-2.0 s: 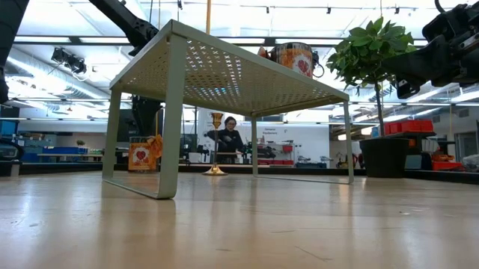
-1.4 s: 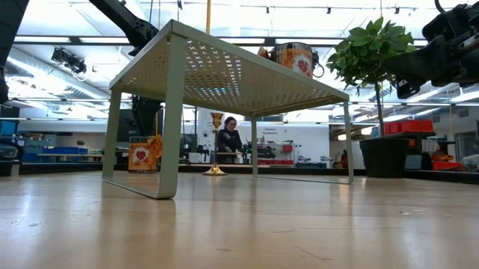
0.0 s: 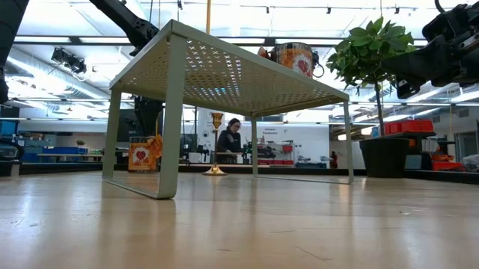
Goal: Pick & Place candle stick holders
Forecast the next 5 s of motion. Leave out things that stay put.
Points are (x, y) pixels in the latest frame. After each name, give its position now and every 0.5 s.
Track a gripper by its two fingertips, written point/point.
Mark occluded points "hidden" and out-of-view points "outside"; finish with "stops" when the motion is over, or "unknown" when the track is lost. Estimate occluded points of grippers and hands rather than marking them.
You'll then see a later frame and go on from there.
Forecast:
robot's left gripper: (148, 134)/(151, 133) (148, 134)/(152, 133) (147, 134)/(150, 133) (146, 137)/(148, 135) (146, 138)/(148, 137) (145, 146)/(146, 145) stops

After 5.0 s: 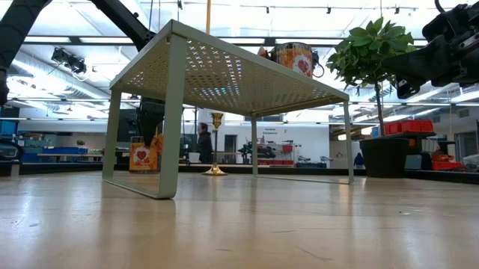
orange candle holder cup with heart and ribbon: (145, 154) (146, 151) (147, 149) (147, 140) (146, 133) (147, 116) (154, 98) (163, 88) (175, 74) (188, 58) (202, 40)
robot's left gripper: (146, 146)/(148, 145) (146, 146)/(148, 145) (147, 140)/(150, 139) (144, 133)/(148, 130) (144, 128)/(148, 124) (145, 107)/(149, 102) (148, 96)/(152, 89) (161, 78)/(164, 70) (166, 76)/(167, 66) (175, 61)/(175, 49) (191, 58)/(186, 41)

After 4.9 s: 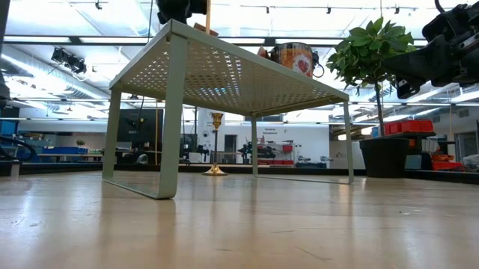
orange candle holder cup with heart and ribbon: (201, 42) (205, 35) (207, 33) (206, 36) (202, 49) (201, 53) stops
robot's left gripper: (190, 58)/(186, 42) (196, 54)/(187, 35) (202, 56)/(189, 40) (206, 54)/(188, 38) (211, 52)/(192, 37) (205, 37)/(186, 22) (187, 42)/(174, 26) (170, 49)/(161, 37) (156, 60)/(148, 53) (159, 71)/(154, 68) (154, 83)/(150, 80)

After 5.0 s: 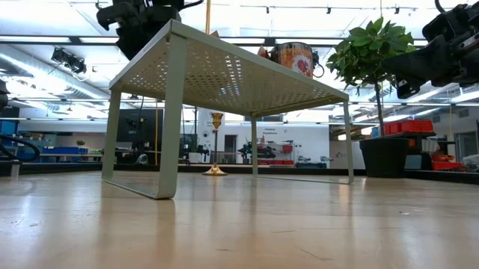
orange candle holder cup with heart and ribbon: (201, 53) (201, 53) (201, 53) (201, 53) (201, 53) (209, 54) (220, 56) (225, 57) (226, 57) (230, 58) (235, 59)
robot's left gripper: (154, 83)/(150, 80) (158, 81)/(156, 79) (160, 79)/(160, 79) (160, 78)/(160, 78) (168, 73)/(168, 73) (185, 60)/(185, 60) (199, 48)/(199, 48) (194, 45)/(194, 45) (203, 50)/(203, 50) (208, 47)/(208, 47) (203, 62)/(203, 62)

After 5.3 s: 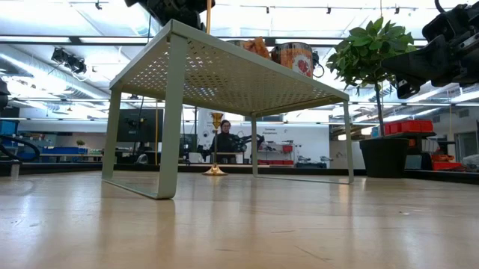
orange candle holder cup with heart and ribbon: (238, 60) (241, 60) (245, 60) stops
robot's left gripper: (213, 52)/(213, 52) (215, 44)/(215, 44) (214, 54)/(214, 54) (221, 49)/(221, 49) (211, 51)/(211, 51) (214, 43)/(214, 43) (216, 38)/(216, 38) (203, 47)/(203, 47) (181, 42)/(181, 42) (173, 51)/(173, 50) (175, 73)/(175, 73)

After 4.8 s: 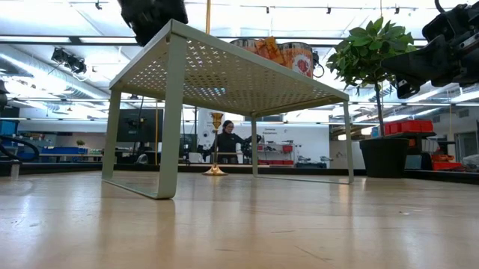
robot's left gripper: (175, 68)/(175, 68) (174, 75)/(174, 75) (174, 75)/(174, 75) (167, 80)/(167, 80) (172, 95)/(172, 95) (186, 107)/(186, 107) (184, 126)/(184, 126) (195, 132)/(195, 132) (199, 127)/(201, 127) (201, 139)/(207, 136) (210, 143)/(217, 141)

